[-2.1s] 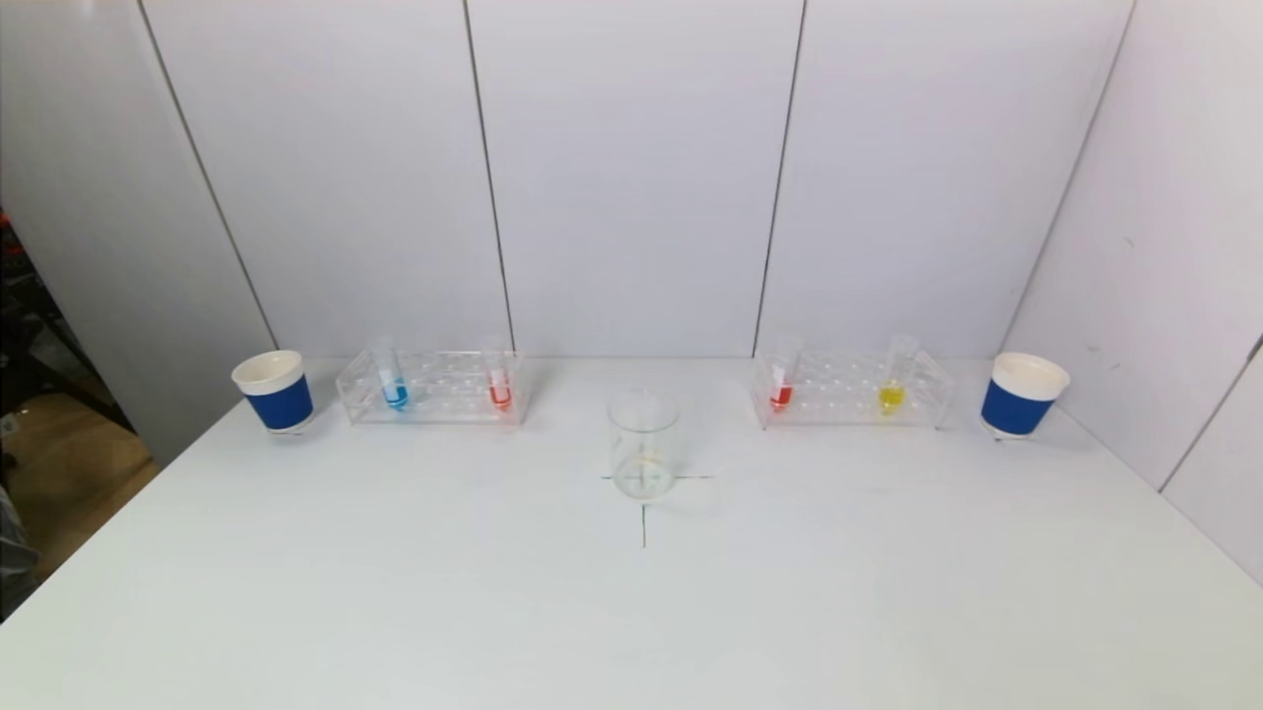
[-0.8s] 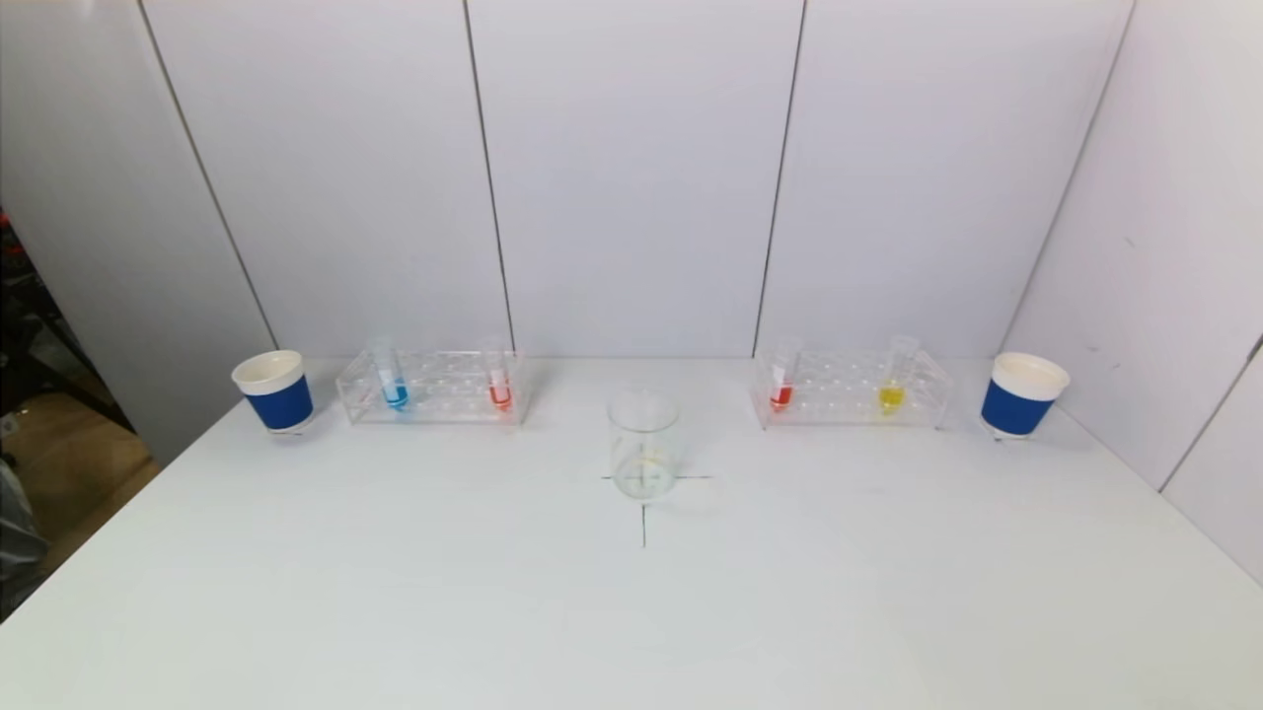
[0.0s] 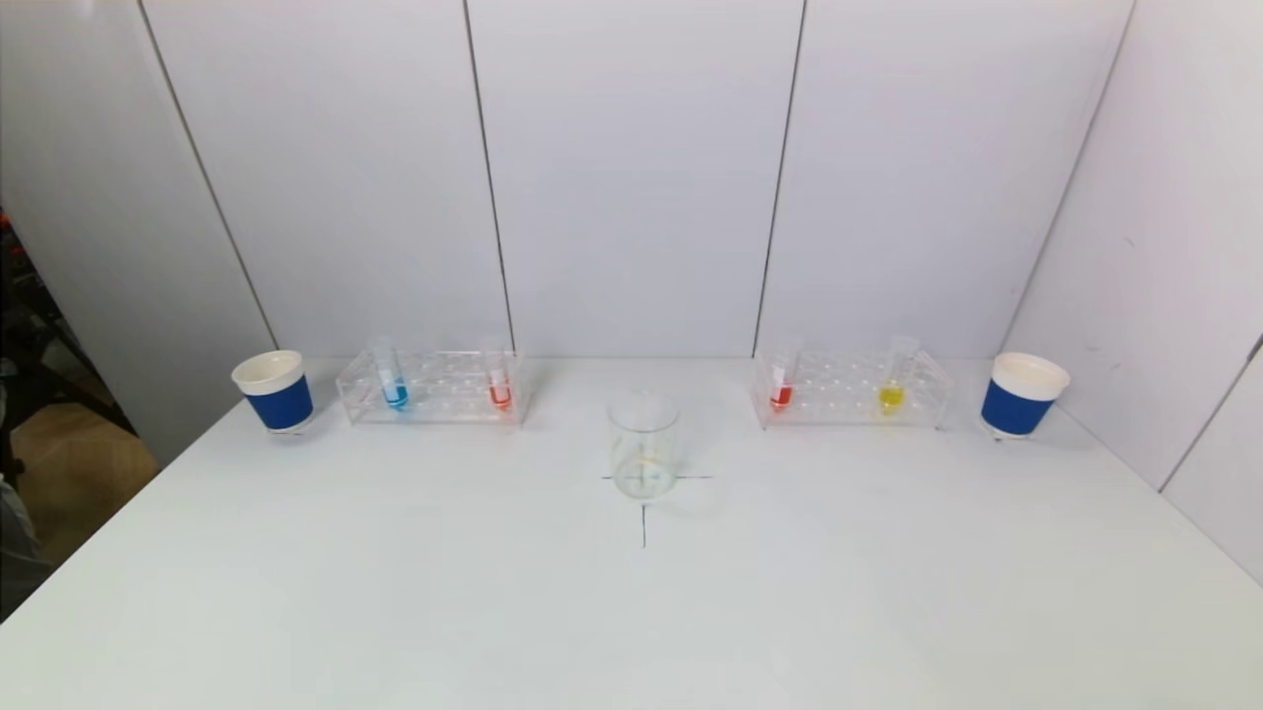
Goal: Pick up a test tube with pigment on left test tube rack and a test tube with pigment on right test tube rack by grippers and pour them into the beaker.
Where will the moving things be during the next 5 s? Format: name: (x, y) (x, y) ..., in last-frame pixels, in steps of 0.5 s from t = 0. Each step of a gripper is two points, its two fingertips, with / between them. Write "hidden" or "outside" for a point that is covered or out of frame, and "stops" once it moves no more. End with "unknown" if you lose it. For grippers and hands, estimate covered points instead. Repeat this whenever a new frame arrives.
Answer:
robot's left gripper: outside outside/(87, 446) (137, 353)/(262, 369) (272, 350)/(369, 365) (356, 370)/(443, 379) (397, 367)/(478, 373) (422, 347)/(501, 348) (443, 341)/(519, 344) (450, 354)/(523, 358) stops

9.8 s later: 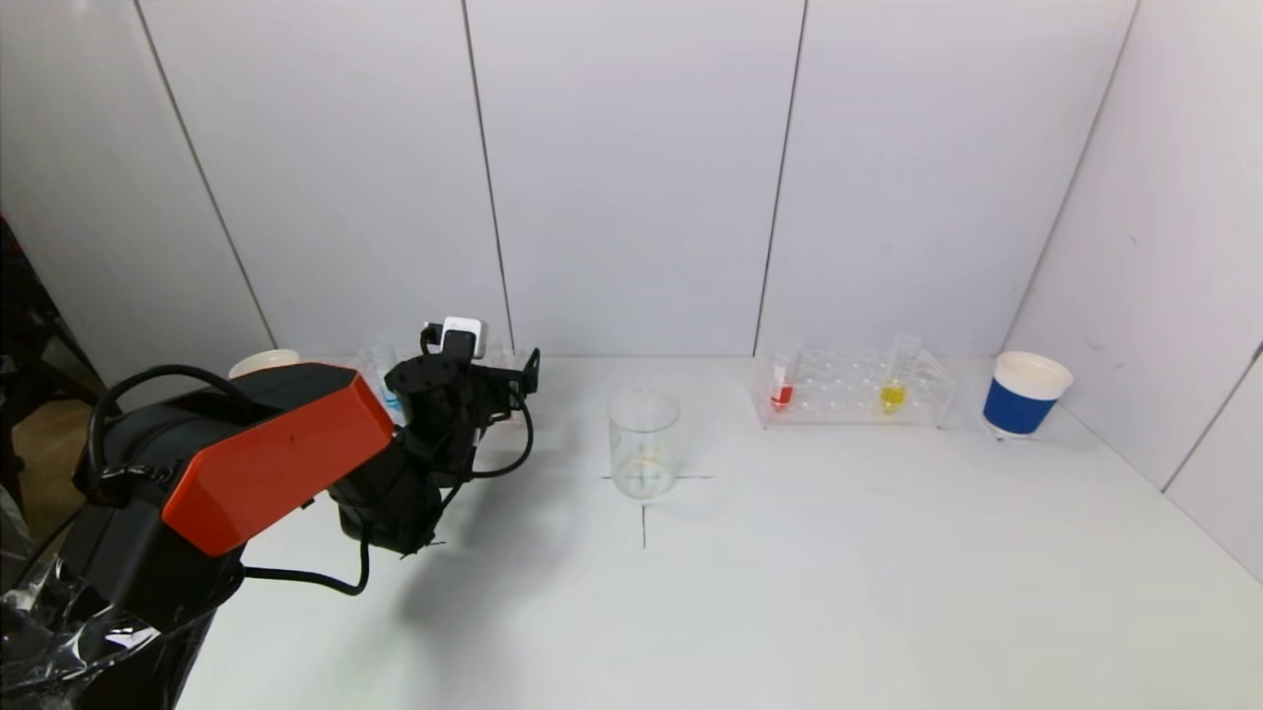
test tube with red pigment: (497, 377) (497, 377) (496, 376) (495, 375) (493, 367) (490, 354) (490, 317) (495, 281) (553, 268) (605, 270) (628, 295)
robot's left gripper: (458, 338)/(530, 344) (458, 339)/(530, 345) (472, 342)/(516, 345) (485, 341)/(502, 343) (485, 341)/(502, 342) (478, 321)/(495, 322) (469, 285)/(487, 286) (485, 242)/(504, 245) (548, 214)/(567, 219) (613, 223)/(627, 233) (652, 257)/(660, 275)

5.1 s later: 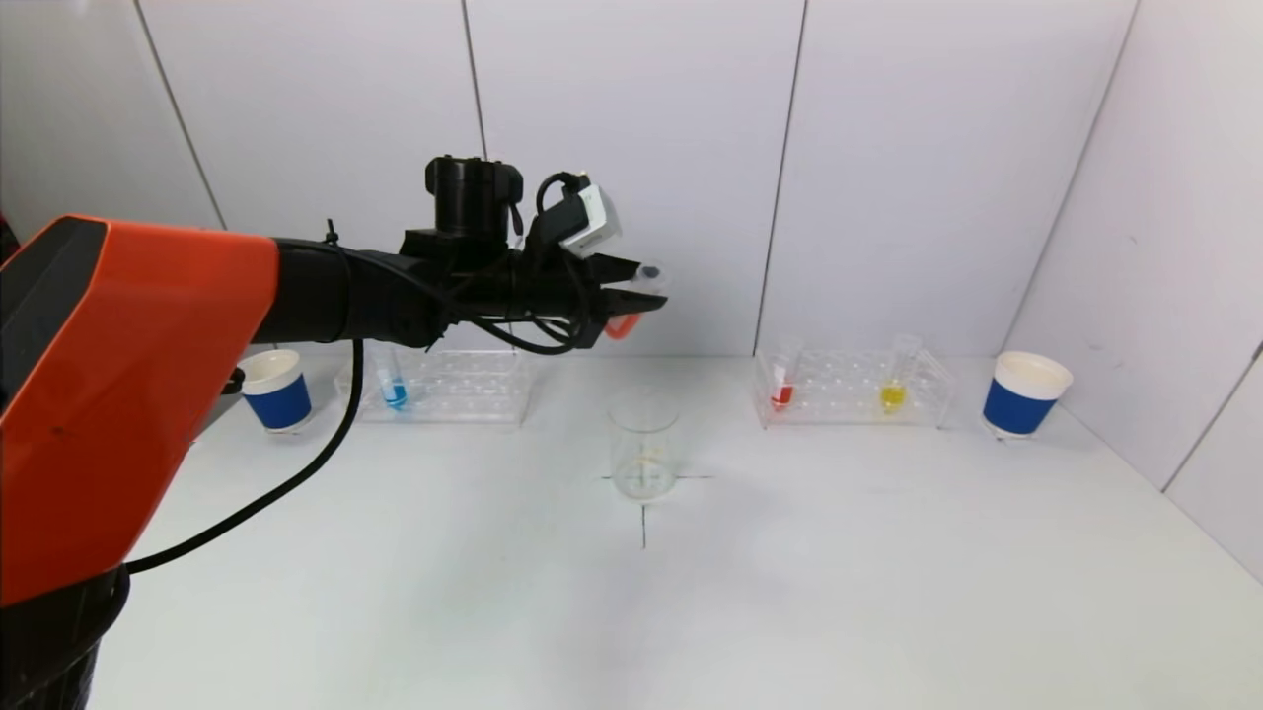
test tube with red pigment: (634, 302) (653, 316) (649, 321) (633, 320) stops
robot's left gripper: (656, 263)/(663, 282) (682, 294)/(684, 317) (678, 301)/(679, 324) (654, 294)/(655, 315) (654, 304)/(655, 325) (656, 305)/(656, 325) (656, 306)/(657, 326) (649, 302)/(649, 321) stops

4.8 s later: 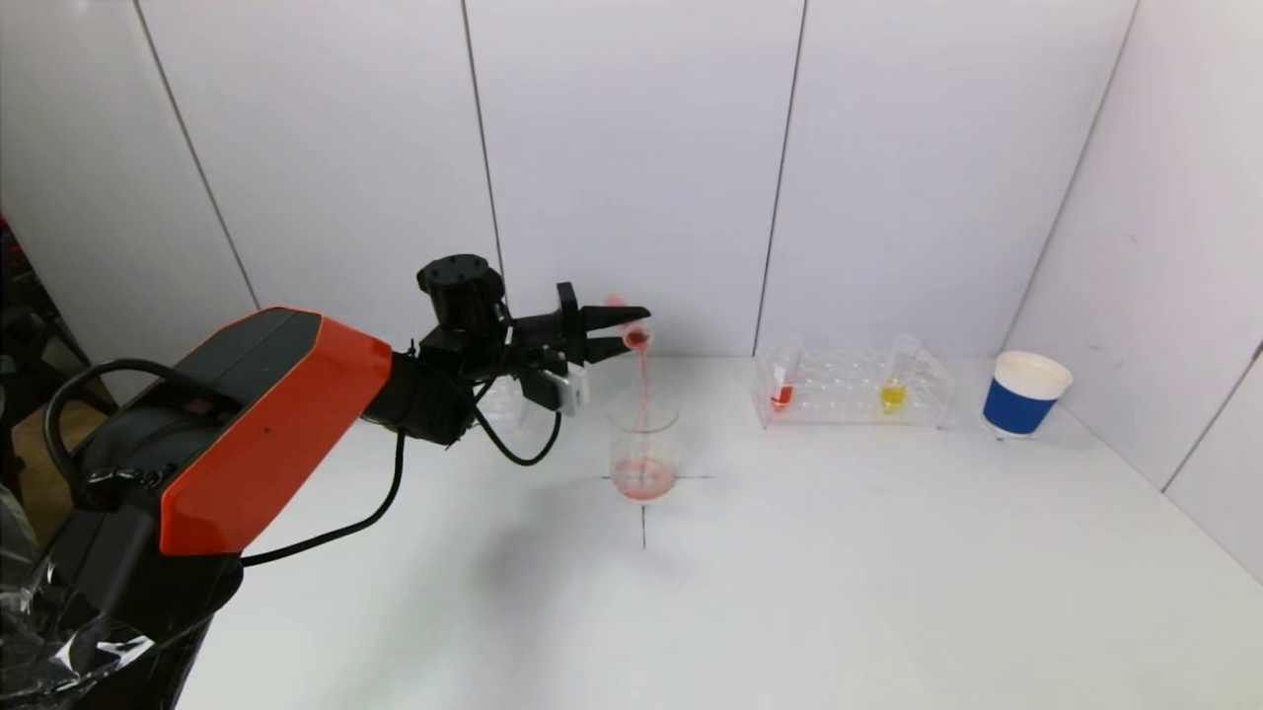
test tube with red pigment: (628, 323) (626, 325) (629, 322) (629, 323) (629, 322) (627, 317) (624, 313) (609, 286) (576, 259) (502, 240) (335, 241)
robot's left gripper: (645, 305)/(646, 323) (645, 305)/(647, 322) (647, 306)/(648, 323) (648, 310)/(649, 325) (648, 311)/(649, 326) (646, 309)/(647, 323) (641, 304)/(642, 319) (629, 269)/(633, 287) (600, 224)/(611, 240) (518, 182)/(535, 193) (339, 192)/(360, 196)

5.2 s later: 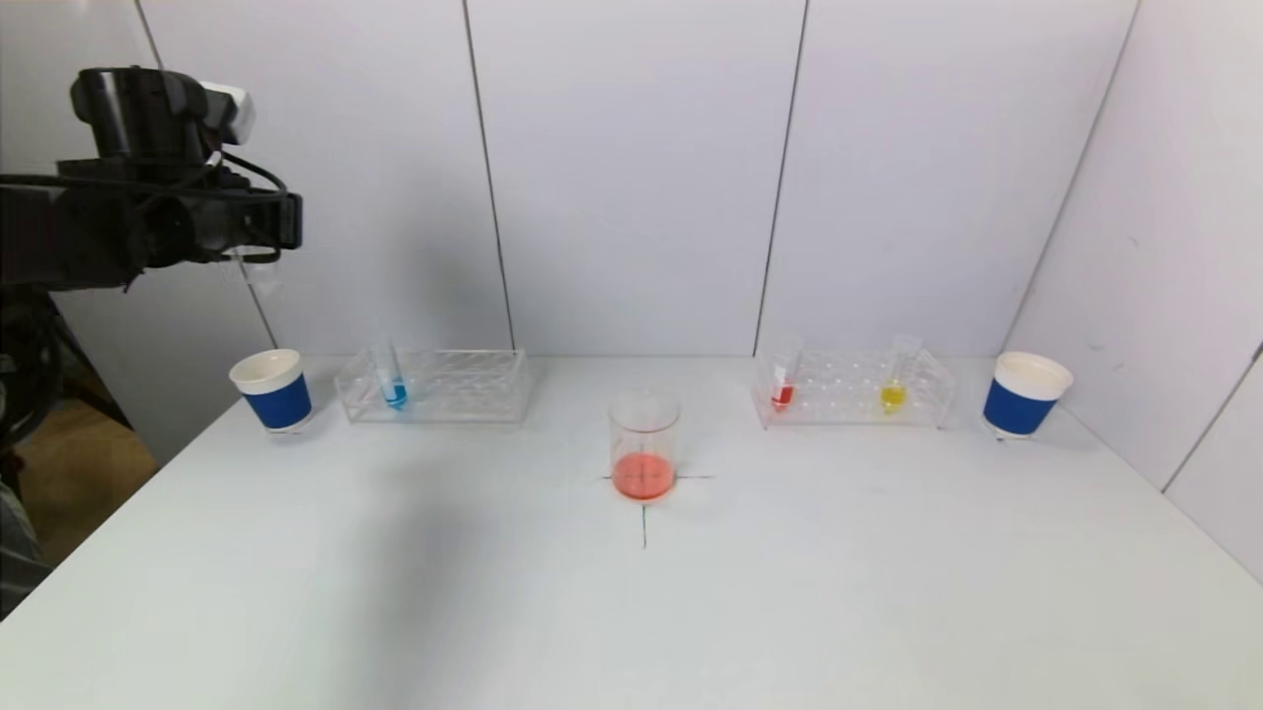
test tube with red pigment: (255, 245) (213, 273) (200, 301) (232, 330) (256, 350) (262, 359) (264, 363) (264, 363) (277, 377) stops
robot's left gripper: (263, 196)/(287, 199) (166, 236)/(191, 234) (171, 257)/(193, 255) (216, 294)/(237, 292) (237, 314)/(256, 312) (241, 320)/(260, 318) (241, 322)/(260, 320) (232, 324)/(266, 320) (210, 322)/(290, 315) (199, 285)/(287, 281) (176, 280)/(287, 285)

